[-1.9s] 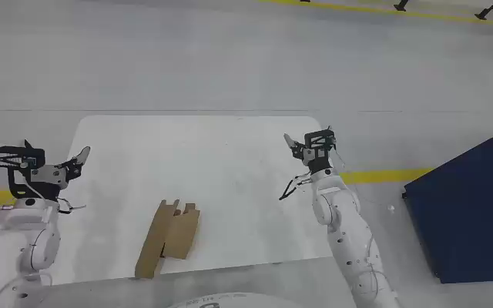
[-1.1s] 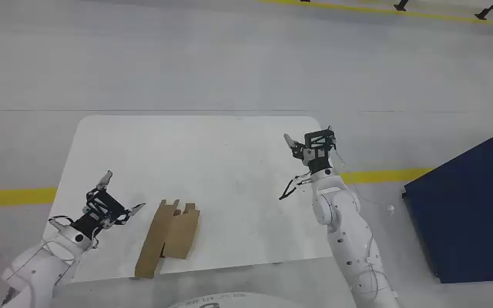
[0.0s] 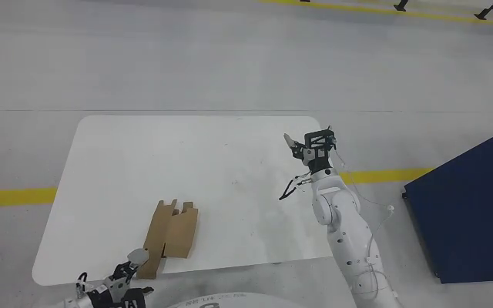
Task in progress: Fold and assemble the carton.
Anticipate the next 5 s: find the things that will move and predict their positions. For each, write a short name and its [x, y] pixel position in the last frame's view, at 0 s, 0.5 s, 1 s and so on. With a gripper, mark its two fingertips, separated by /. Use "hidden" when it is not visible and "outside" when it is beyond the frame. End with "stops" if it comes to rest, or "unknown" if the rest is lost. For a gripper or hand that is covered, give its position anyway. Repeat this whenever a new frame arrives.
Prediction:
brown cardboard carton: [168, 234] [168, 234] [161, 222] [154, 209] [173, 197] [188, 181] [189, 167] [171, 152] [149, 142] [186, 131] [166, 109]
left gripper: [146, 251]/[153, 290] [152, 249]/[159, 283] [145, 239]/[149, 258] [138, 229]/[139, 232] [144, 208]/[146, 211] [151, 187]/[153, 189] [148, 175]/[150, 177] [122, 167]/[124, 168] [90, 161]/[93, 160] [139, 142]/[142, 141] [125, 133]/[122, 132]
right gripper: [284, 134]/[330, 126] [284, 134]/[330, 126] [284, 134]/[330, 126] [284, 134]/[330, 126] [268, 135]/[315, 121] [236, 142]/[282, 117] [208, 164]/[244, 123] [203, 186]/[230, 134] [213, 195]/[241, 137] stops

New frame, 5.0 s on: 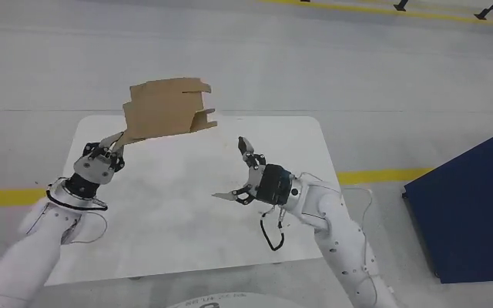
brown cardboard carton: [166, 109] [186, 132] [184, 121] [184, 118] [189, 119] [191, 115] [191, 119] [202, 122] [215, 130] [227, 123] [236, 108]
left gripper: [125, 133]/[122, 132] [137, 137]/[135, 135] [135, 134]/[132, 131] [136, 133]/[134, 130] [143, 137]/[141, 134] [151, 143]/[149, 141] [152, 144]/[142, 140] [148, 147]/[106, 135] [146, 149]/[88, 133] stops
right gripper: [213, 195]/[241, 137] [208, 209]/[220, 152] [201, 217]/[198, 166] [191, 210]/[179, 172] [186, 175]/[177, 158] [191, 143]/[188, 142] [195, 136]/[197, 138] [209, 137]/[210, 140] [229, 136]/[230, 139] [246, 120]/[247, 122] [246, 105]/[244, 107]

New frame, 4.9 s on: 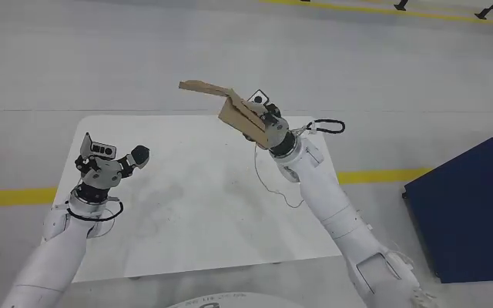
brown cardboard carton: [233, 109] [246, 104] [240, 79] [248, 69] [252, 62] [248, 69] [222, 101] [203, 121] [211, 139] [211, 148] [209, 155]
left gripper: [146, 149]/[88, 133] [146, 149]/[88, 133] [146, 149]/[88, 133] [146, 149]/[88, 133] [146, 149]/[88, 133] [146, 149]/[88, 133] [146, 149]/[88, 133] [146, 149]/[88, 133] [145, 144]/[95, 139] [152, 145]/[111, 141] [162, 148]/[128, 141]
right gripper: [246, 102]/[244, 106] [243, 115]/[244, 112] [243, 94]/[244, 92] [252, 84]/[252, 85] [255, 78]/[256, 79] [255, 85]/[257, 85] [237, 102]/[239, 104] [214, 119]/[216, 122] [215, 142]/[216, 145] [214, 152]/[215, 155] [212, 158]/[213, 161]

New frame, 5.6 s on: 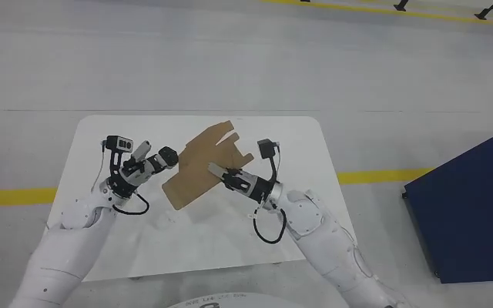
brown cardboard carton: [206, 162] [205, 162] [204, 162] [205, 161] [206, 161] [207, 159] [207, 159] [206, 160] [205, 160] [190, 153] [191, 149]
left gripper: [174, 152]/[148, 142] [173, 151]/[156, 145] [172, 149]/[164, 148] [170, 146]/[168, 149] [175, 150]/[175, 152] [180, 152]/[182, 152] [181, 153]/[183, 153] [182, 154]/[183, 154] [182, 155]/[183, 155] [167, 149]/[167, 148] [169, 147]/[169, 145]
right gripper: [209, 166]/[210, 169] [209, 165]/[211, 168] [209, 164]/[211, 168] [210, 164]/[211, 167] [207, 165]/[209, 168] [210, 164]/[211, 167] [209, 165]/[211, 168] [208, 167]/[209, 170] [207, 168]/[211, 168] [208, 167]/[223, 159] [201, 168]/[223, 158]

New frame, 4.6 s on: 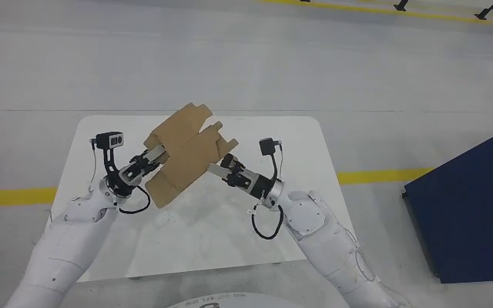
brown cardboard carton: [186, 151] [192, 148] [194, 139] [201, 142] [207, 141] [197, 142] [197, 145] [198, 146] [198, 146] [196, 144] [194, 143]
left gripper: [163, 148]/[163, 146] [170, 146]/[169, 144] [174, 142]/[173, 140] [186, 148]/[184, 146] [186, 155]/[185, 152] [176, 144]/[175, 142] [179, 146]/[177, 144] [181, 149]/[180, 146] [181, 149]/[180, 147] [181, 149]/[180, 147] [175, 145]/[180, 152]
right gripper: [208, 167]/[226, 156] [200, 167]/[222, 157] [197, 163]/[218, 156] [193, 159]/[217, 156] [189, 159]/[213, 155] [200, 156]/[222, 152] [197, 152]/[222, 152] [195, 147]/[221, 150] [197, 142]/[221, 147] [195, 140]/[218, 146] [196, 140]/[214, 142]

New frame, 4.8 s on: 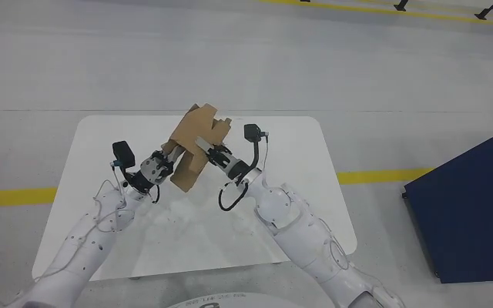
brown cardboard carton: [195, 142] [192, 144] [191, 154] [190, 166] [190, 175] [190, 174] [192, 172] [193, 164] [189, 141] [196, 143] [185, 136]
left gripper: [181, 149]/[180, 146] [166, 138]/[181, 162] [161, 139]/[182, 164] [158, 143]/[183, 163] [156, 149]/[182, 166] [159, 165]/[176, 179] [174, 174]/[180, 180] [180, 171]/[182, 173] [175, 152]/[176, 154] [190, 164]/[190, 163] [176, 159]/[175, 157]
right gripper: [196, 139]/[215, 144] [197, 140]/[213, 140] [196, 141]/[215, 141] [196, 143]/[217, 143] [195, 144]/[220, 145] [194, 145]/[220, 146] [196, 145]/[221, 146] [198, 146]/[223, 146] [205, 151]/[228, 147] [194, 151]/[220, 148] [205, 151]/[228, 148]

